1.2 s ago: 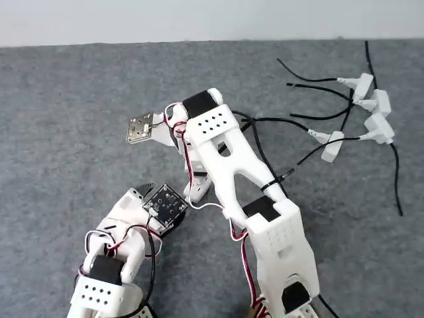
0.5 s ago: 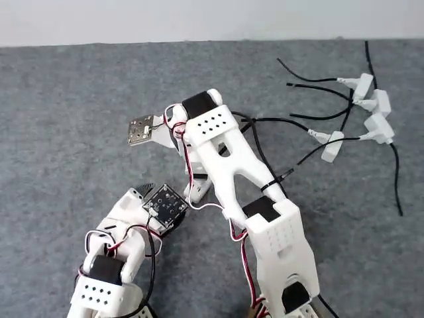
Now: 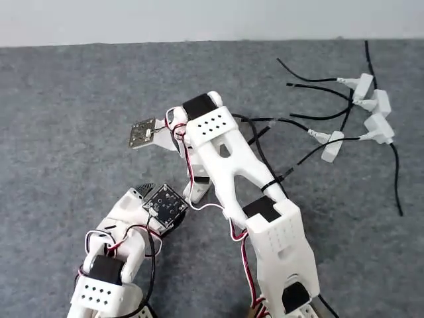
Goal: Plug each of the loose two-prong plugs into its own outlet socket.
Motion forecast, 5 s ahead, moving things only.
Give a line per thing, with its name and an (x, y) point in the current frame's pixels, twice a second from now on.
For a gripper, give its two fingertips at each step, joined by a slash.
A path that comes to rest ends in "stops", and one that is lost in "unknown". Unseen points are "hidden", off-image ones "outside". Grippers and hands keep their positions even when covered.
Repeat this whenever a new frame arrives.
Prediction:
white outlet socket with black cord: (199, 187) (197, 188) (196, 189) (195, 189) (192, 188) (191, 188) (190, 188) (189, 189) (186, 192) (188, 188) (191, 184)
white two-prong plug with black cord: (205, 178) (203, 179) (200, 180) (198, 180) (194, 181) (192, 181) (190, 181) (188, 182) (185, 185) (189, 182) (192, 180)
left gripper: (154, 184)/(185, 211) (131, 180)/(164, 197) (107, 177)/(143, 182) (83, 173)/(122, 168) (83, 173)/(121, 168) (83, 173)/(121, 168) (83, 173)/(121, 168) (83, 173)/(121, 168) (83, 173)/(121, 168) (82, 172)/(120, 167) (80, 169)/(120, 163)
right gripper: (201, 184)/(208, 175) (199, 184)/(206, 175) (197, 184)/(204, 175) (195, 185)/(201, 176) (191, 186)/(197, 176) (189, 187)/(195, 177) (188, 186)/(193, 177) (186, 188)/(191, 177) (183, 190)/(188, 179) (186, 186)/(193, 169) (191, 173)/(211, 146)

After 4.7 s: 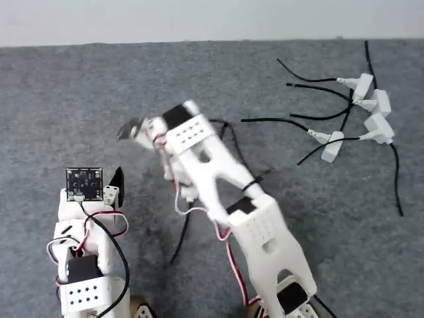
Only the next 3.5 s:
left gripper: (81, 171)/(120, 166) (78, 167)/(120, 162) (108, 180)/(148, 185) (117, 201)/(154, 206) (120, 216)/(157, 222) stops
right gripper: (189, 184)/(197, 162) (193, 166)/(219, 136) (243, 182)/(285, 159) (278, 199)/(324, 179) (276, 213)/(316, 195) (273, 230)/(312, 213) (285, 234)/(324, 223) (299, 235)/(339, 230)

